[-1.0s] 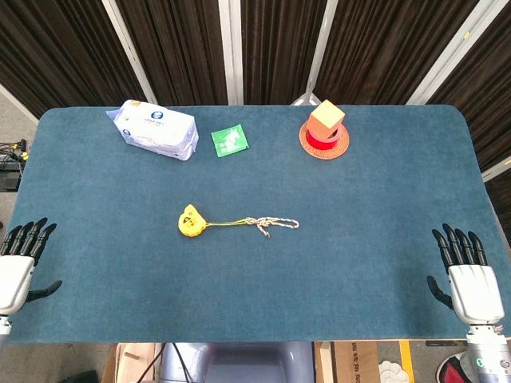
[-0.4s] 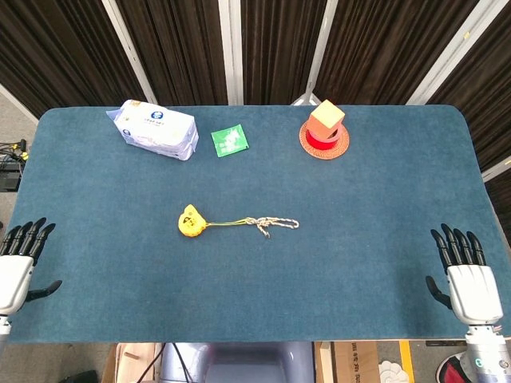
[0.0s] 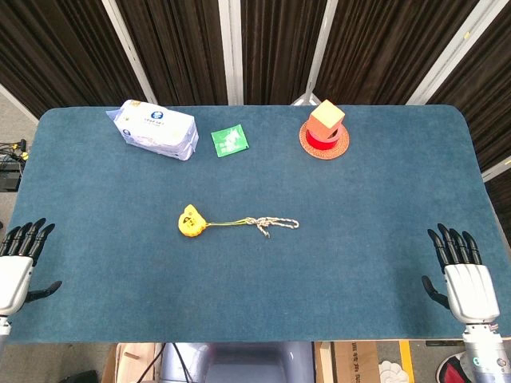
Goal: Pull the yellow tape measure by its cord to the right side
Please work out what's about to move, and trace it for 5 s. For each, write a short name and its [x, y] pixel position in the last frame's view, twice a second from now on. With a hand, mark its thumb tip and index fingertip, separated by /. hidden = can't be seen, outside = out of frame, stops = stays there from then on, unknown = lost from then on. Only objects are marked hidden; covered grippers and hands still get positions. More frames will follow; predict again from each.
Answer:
yellow tape measure with cord: [192, 222] [192, 222] [192, 222] [192, 222] [192, 222] [192, 222] [192, 222] [192, 222] [192, 222] [200, 224] [229, 230]
right robot hand: [424, 277]/[429, 230] [394, 258]/[393, 223] [342, 241]/[340, 221] [309, 238]/[308, 223] [298, 232]/[298, 225] [298, 229]/[298, 224] [295, 228]/[295, 223] [293, 227]/[292, 222] [295, 226]/[294, 222] [306, 223]/[305, 219] [335, 215]/[335, 211]

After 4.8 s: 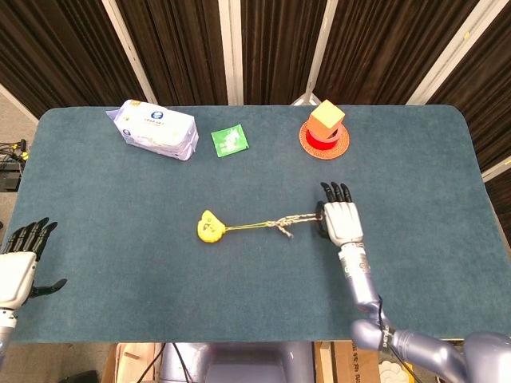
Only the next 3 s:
yellow tape measure with cord: [212, 227] [256, 234] [309, 236] [354, 233] [367, 232] stops
right robot hand: [319, 219]/[318, 215] [361, 207]/[361, 203] [411, 194]/[412, 189] [451, 185]/[454, 180] [444, 198]/[452, 174] [421, 237]/[431, 191] [414, 274]/[419, 223]

